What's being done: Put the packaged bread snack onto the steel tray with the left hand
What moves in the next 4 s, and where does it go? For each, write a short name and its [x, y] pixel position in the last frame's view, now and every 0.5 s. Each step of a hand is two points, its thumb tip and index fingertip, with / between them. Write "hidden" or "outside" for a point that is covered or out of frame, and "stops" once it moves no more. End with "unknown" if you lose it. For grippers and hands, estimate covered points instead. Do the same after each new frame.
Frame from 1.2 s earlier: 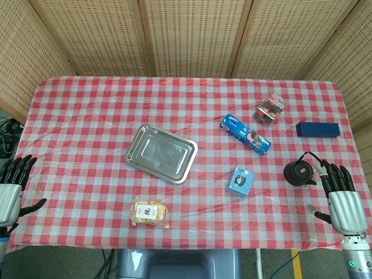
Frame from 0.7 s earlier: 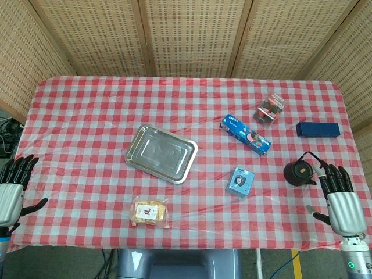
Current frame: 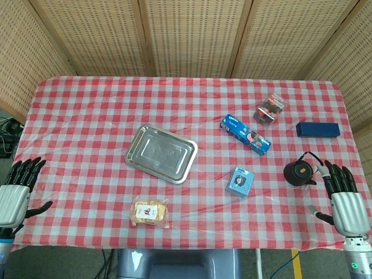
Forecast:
packaged bread snack: [150, 212] [150, 212] [150, 212] [150, 212] [151, 211] [153, 200] [154, 176] [160, 155] [164, 155]
left robot hand: [51, 203]/[45, 162] [88, 214]/[101, 175] [120, 221]/[143, 188] [141, 222]/[161, 193] [147, 220]/[163, 196] [148, 209]/[160, 191] [149, 186]/[159, 166] [156, 164]/[166, 143] [162, 164]/[173, 143]
right robot hand: [310, 207]/[319, 166] [314, 206]/[325, 164] [322, 203]/[338, 161] [328, 202]/[349, 160] [333, 200]/[357, 158] [335, 200]/[361, 158] [336, 200]/[361, 157] [336, 198]/[362, 156] [338, 196]/[365, 155]

